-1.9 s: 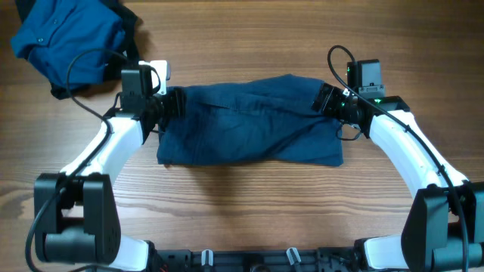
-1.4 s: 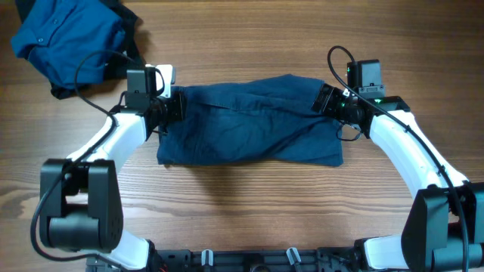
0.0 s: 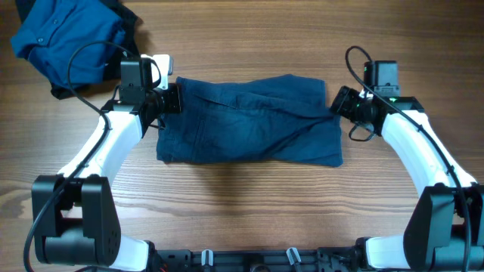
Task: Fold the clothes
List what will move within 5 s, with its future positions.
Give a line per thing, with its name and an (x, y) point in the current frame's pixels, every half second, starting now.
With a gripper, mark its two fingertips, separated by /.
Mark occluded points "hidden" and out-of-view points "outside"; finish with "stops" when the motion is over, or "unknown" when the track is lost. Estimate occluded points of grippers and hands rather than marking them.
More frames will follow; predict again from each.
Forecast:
dark blue shorts: (250, 122) (250, 122) (250, 122) (250, 119) (247, 115) (237, 111) (226, 107) (218, 104) stops
robot's left gripper: (178, 92)/(178, 92) (178, 92)/(178, 92) (178, 92)/(178, 92) (175, 85)/(175, 85) (167, 84)/(167, 84) (144, 75)/(144, 75) (139, 69)/(139, 69) (95, 75)/(129, 57) (113, 71)/(151, 59) (152, 94)/(187, 87) (161, 106)/(192, 100)
robot's right gripper: (336, 102)/(362, 115) (326, 110)/(349, 118) (334, 113)/(334, 113) (341, 95)/(342, 95) (324, 76)/(325, 76) (315, 79)/(316, 79) (310, 75)/(311, 75) (293, 80)/(321, 92) (285, 83)/(308, 86) (265, 111)/(289, 117) (271, 112)/(276, 113)

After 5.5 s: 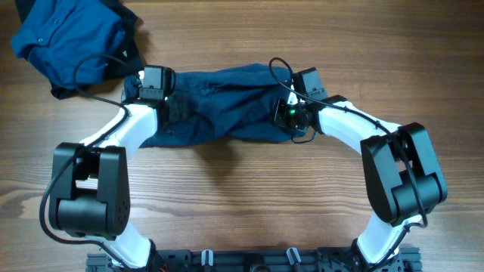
dark blue shorts: (216, 106) (216, 112) (260, 131) (257, 130) (254, 130) (251, 129) (250, 127) (247, 126) (247, 125) (246, 126) (241, 127)
robot's left gripper: (146, 115)/(178, 109) (155, 125)/(181, 119) (204, 128)/(234, 132) (183, 125)/(213, 124) (205, 102)/(227, 101) (218, 113)/(224, 112) (191, 104)/(200, 104) (170, 88)/(181, 87) (194, 105)/(199, 104) (211, 137)/(211, 137) (184, 137)/(185, 136)
robot's right gripper: (275, 120)/(275, 120) (291, 126)/(291, 126) (328, 154)/(329, 154) (345, 127)/(346, 128) (278, 103)/(284, 104) (260, 117)/(265, 119) (283, 112)/(291, 114) (335, 103)/(345, 108) (277, 103)/(279, 103) (250, 140)/(250, 140) (279, 149)/(280, 149)

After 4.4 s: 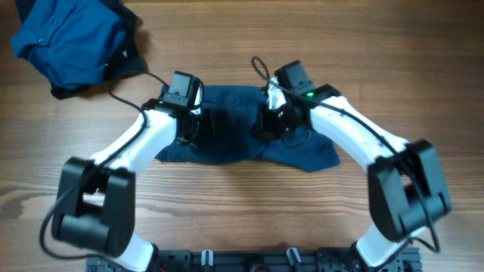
dark blue shorts: (247, 125) (242, 127) (237, 128) (234, 128) (234, 128) (235, 128) (242, 127) (265, 128) stops
robot's left gripper: (210, 132)/(210, 132) (193, 137)/(194, 137) (168, 136)/(169, 135) (142, 103)/(149, 100) (194, 92)/(202, 89) (198, 102)/(204, 100) (159, 90)/(172, 88) (130, 63)/(149, 58) (141, 91)/(172, 85) (153, 114)/(187, 106) (171, 129)/(202, 122)
robot's right gripper: (251, 135)/(251, 135) (271, 150)/(272, 150) (312, 146)/(313, 146) (327, 106)/(330, 107) (254, 86)/(263, 88) (262, 107)/(268, 108) (303, 101)/(311, 103) (337, 88)/(358, 93) (337, 92)/(377, 104) (331, 121)/(370, 132) (323, 133)/(360, 143)

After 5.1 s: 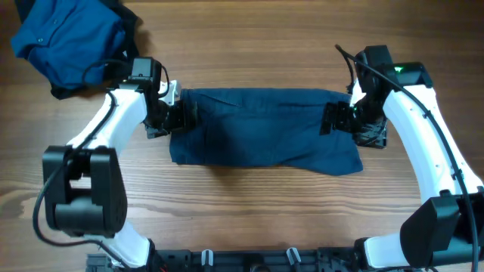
dark blue shorts: (265, 128) (265, 128) (265, 128) (271, 129) (270, 130) (246, 120) (240, 113) (246, 111) (215, 100) (184, 89) (200, 96)
robot's left gripper: (171, 131)/(202, 124) (173, 131)/(202, 124) (176, 132)/(204, 126) (187, 135)/(207, 130) (197, 137)/(197, 137) (163, 114)/(163, 114) (177, 97)/(177, 97) (203, 103)/(203, 103) (140, 102)/(140, 102) (124, 73)/(124, 73) (146, 76)/(147, 76)
robot's right gripper: (322, 133)/(358, 143) (314, 126)/(348, 137) (313, 126)/(346, 136) (310, 123)/(342, 134) (308, 123)/(340, 133) (308, 123)/(340, 132) (307, 118)/(340, 128) (309, 117)/(344, 128) (313, 120)/(349, 129) (310, 111)/(345, 121) (306, 109)/(339, 120)

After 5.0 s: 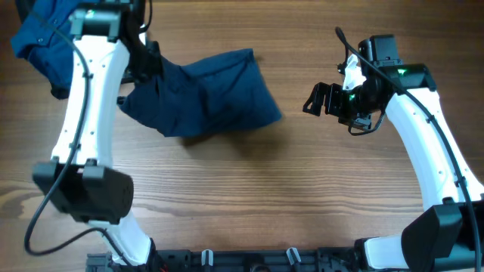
dark blue shorts: (200, 96) (209, 94) (221, 105) (194, 108) (188, 124) (193, 114) (196, 111) (183, 136) (172, 149) (181, 132) (191, 126)
robot's left gripper: (146, 76)/(147, 76) (156, 81)/(156, 81) (161, 103)/(161, 103) (130, 98)/(130, 98) (123, 136)/(123, 136) (134, 114)/(135, 114) (138, 119)/(138, 119) (125, 150)/(125, 150) (118, 168)/(118, 167) (135, 110)/(135, 110) (172, 92)/(172, 92)
robot's right gripper: (306, 109)/(339, 120) (306, 109)/(338, 119) (306, 109)/(338, 119) (306, 108)/(338, 119) (306, 105)/(338, 116) (305, 102)/(338, 114) (305, 99)/(338, 111) stops

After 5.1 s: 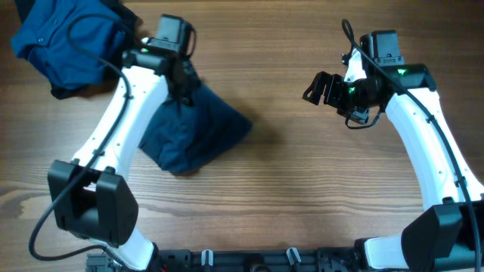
dark blue shorts: (193, 125) (212, 115) (229, 109) (242, 111) (245, 113) stops
robot's left gripper: (184, 87)/(184, 87) (216, 80)/(216, 80) (247, 85)/(247, 85) (264, 99)/(267, 98) (271, 100)/(281, 100) (231, 83)/(263, 81) (119, 98)/(154, 73) (110, 109)/(144, 82) stops
robot's right gripper: (305, 97)/(337, 110) (306, 99)/(338, 113) (305, 95)/(337, 109) (305, 95)/(337, 108) (305, 94)/(337, 109) (290, 79)/(316, 91) (230, 92)/(230, 92) (212, 116)/(212, 116) (226, 130)/(226, 130) (234, 111)/(237, 112) (241, 144)/(242, 144)

